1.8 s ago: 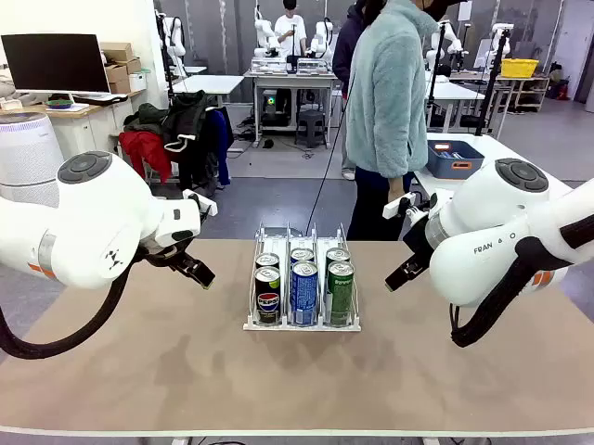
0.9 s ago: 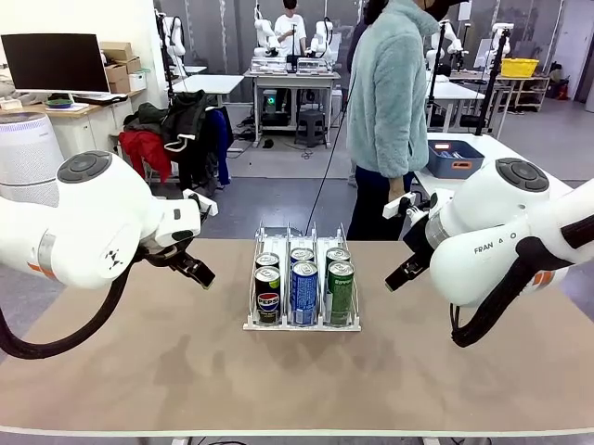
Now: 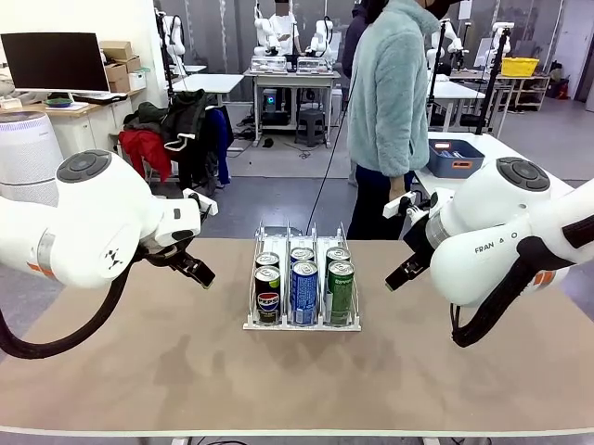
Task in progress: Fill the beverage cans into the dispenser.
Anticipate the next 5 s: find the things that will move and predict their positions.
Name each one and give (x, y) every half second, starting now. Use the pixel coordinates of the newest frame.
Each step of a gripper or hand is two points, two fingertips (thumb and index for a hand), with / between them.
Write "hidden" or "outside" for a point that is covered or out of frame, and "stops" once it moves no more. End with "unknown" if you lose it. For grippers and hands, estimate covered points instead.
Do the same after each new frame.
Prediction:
robot's left gripper: (207, 284)/(178, 265) (225, 275)/(200, 256) (206, 247)/(188, 226) (174, 218)/(167, 198) (177, 220)/(170, 200) (175, 197)/(170, 177) (152, 133)/(145, 114) (128, 113)/(116, 89) (129, 111)/(116, 87) (129, 110)/(116, 87) (144, 94)/(127, 76)
robot's right gripper: (421, 265)/(392, 284) (393, 267)/(365, 282) (409, 237)/(386, 246) (430, 203)/(416, 211) (435, 198)/(422, 206) (441, 169)/(431, 184) (468, 94)/(456, 112) (509, 46)/(482, 60) (513, 43)/(484, 57) (513, 43)/(484, 57) (508, 50)/(481, 60)

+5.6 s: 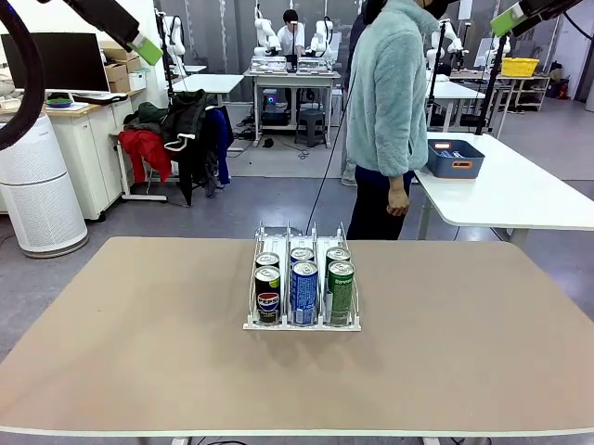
blue-gray plastic bin: (456, 159) (456, 159) (456, 159) (456, 159) (456, 159) (456, 159) (456, 159) (456, 159) (455, 158) (454, 156) (447, 146)
hand on the left: (408, 207)/(403, 214) (408, 207)/(403, 214) (408, 207)/(403, 214) (408, 207)/(403, 214) (408, 207)/(403, 214) (408, 207)/(403, 214) (409, 206)/(403, 213) (409, 204)/(404, 213) (430, 186)/(423, 197) (463, 157)/(456, 172) (442, 146)/(434, 161)
robot's left gripper: (156, 61)/(136, 48) (167, 45)/(147, 39) (166, 43)/(146, 37) (166, 43)/(146, 37) (166, 43)/(146, 37) (166, 40)/(146, 34) (164, 21)/(141, 19) stops

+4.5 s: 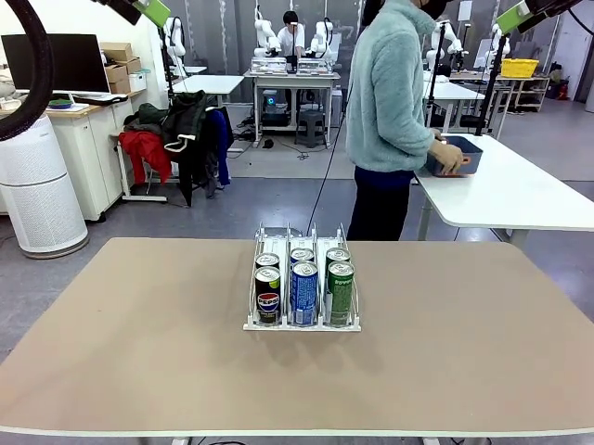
blue-gray plastic bin: (454, 156) (447, 146) (440, 137) (401, 149) (351, 165) (321, 173) (312, 179) (308, 182) (309, 178) (317, 177) (314, 176)
green and white soda can: hidden hidden (431, 133) (391, 146) (341, 160) (316, 168) (308, 172) (304, 175) (304, 170) (312, 169) (327, 157)
hand on the left: (463, 157)/(456, 172) (442, 146)/(434, 161) (422, 136)/(413, 150) (367, 142)/(360, 158) (305, 151)/(299, 169) (272, 159)/(265, 172) (263, 164)/(255, 177) (258, 168)/(251, 181) (259, 163)/(252, 176) (267, 160)/(260, 174) (264, 158)/(258, 173)
hand on the right: (440, 138)/(446, 140) (448, 132)/(454, 132) (455, 126)/(462, 124) (428, 138)/(438, 138) (392, 153)/(405, 154) (369, 162)/(381, 170) (363, 167)/(375, 175) (359, 170)/(371, 179) (360, 168)/(372, 177) (320, 145)/(326, 169) (327, 145)/(336, 163)

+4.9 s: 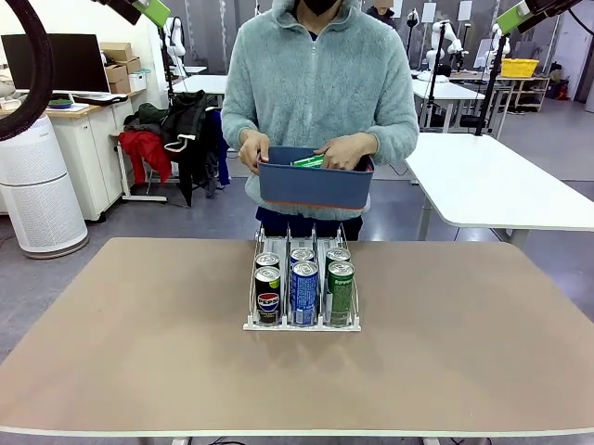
blue-gray plastic bin: (316, 177) (309, 173) (303, 170) (296, 178) (304, 176) (313, 172) stops
green and white soda can: (315, 165) (379, 124) (443, 83) (435, 91) (438, 96) (440, 101) (443, 97) stops
hand on the left: (265, 159)/(259, 173) (259, 157)/(252, 171) (253, 155)/(245, 168) (246, 161)/(238, 174) (253, 160)/(246, 173) (262, 157)/(255, 171) stops
hand on the right: (316, 152)/(325, 170) (371, 116)/(380, 135) (426, 81)/(435, 101) (418, 89)/(427, 108) (419, 95)/(428, 114) (420, 99)/(430, 120) (423, 95)/(432, 116) (424, 97)/(432, 117) stops
robot's right gripper: (516, 28)/(497, 28) (516, 28)/(497, 28) (516, 28)/(497, 28) (516, 28)/(497, 28) (516, 28)/(497, 28) (516, 27)/(497, 28) (517, 39)/(496, 39) (506, 67)/(485, 64) (493, 84)/(473, 80) (478, 93)/(457, 89) (461, 98)/(442, 94)

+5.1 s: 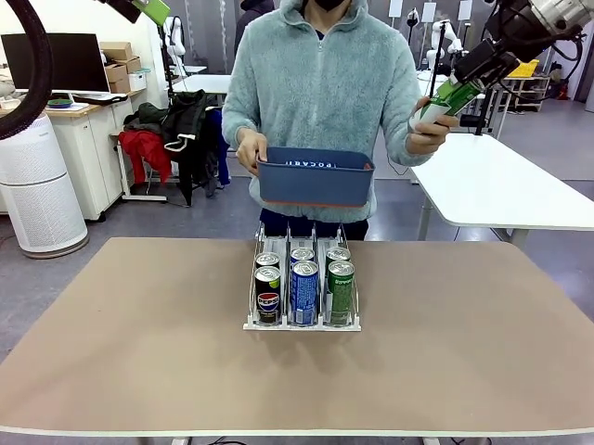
blue-gray plastic bin: (315, 176) (315, 176) (314, 176) (314, 176) (312, 176) (308, 176) (302, 180) (305, 176) (314, 170) (319, 166) (320, 167)
green and white soda can: (445, 101) (445, 99) (444, 99) (443, 98) (443, 99) (442, 102) (442, 104) (442, 104) (436, 116) (431, 158) (430, 201)
blue Pocari can: (311, 168) (311, 167) (310, 167) (310, 167) (308, 167) (304, 168) (298, 172) (300, 168) (310, 163) (316, 161) (318, 161)
hand on the left: (264, 159)/(258, 174) (264, 159)/(258, 173) (263, 159)/(257, 173) (263, 159)/(256, 173) (261, 159)/(255, 174) (257, 159)/(250, 174) (249, 164)/(243, 179) (251, 161)/(245, 177) (263, 154)/(256, 170) (270, 151)/(263, 167) (272, 150)/(265, 166)
hand on the right: (428, 97)/(436, 120) (427, 95)/(436, 117) (426, 95)/(435, 116) (424, 94)/(434, 116) (424, 94)/(433, 116) (431, 86)/(464, 126) (438, 106)/(487, 139) (408, 140)/(423, 181) (376, 143)/(384, 179) (367, 140)/(377, 170) (367, 142)/(378, 170)
robot's right gripper: (461, 98)/(441, 94) (449, 100)/(443, 99) (447, 94)/(446, 94) (453, 95)/(440, 93) (453, 95)/(440, 93) (453, 96)/(440, 94) (453, 96)/(440, 94) (453, 96)/(440, 94) (446, 99)/(430, 97) (444, 146)/(426, 147) (441, 195)/(424, 200)

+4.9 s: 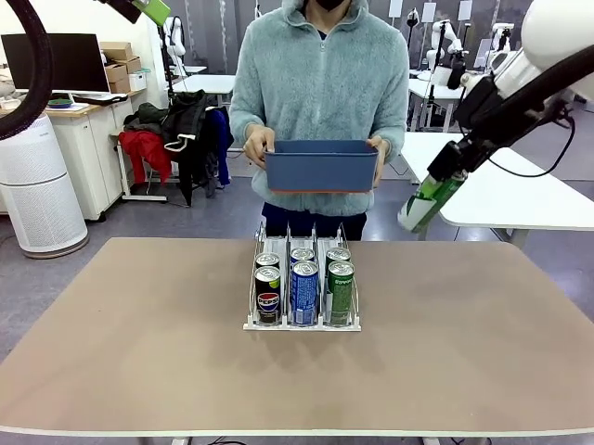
green and white soda can: (431, 200) (430, 205) (426, 214) (408, 250) (394, 273) (389, 279) (380, 283) (366, 292) (357, 300) (356, 303) (350, 286)
robot's right gripper: (442, 188)/(425, 193) (438, 198)/(424, 202) (437, 201)/(421, 206) (416, 239)/(400, 245) (399, 266)/(383, 275) (398, 266)/(383, 275) (392, 265)/(375, 274) (371, 281)/(353, 292) (367, 285)/(349, 297) (366, 289)/(350, 301) (360, 270)/(344, 281)

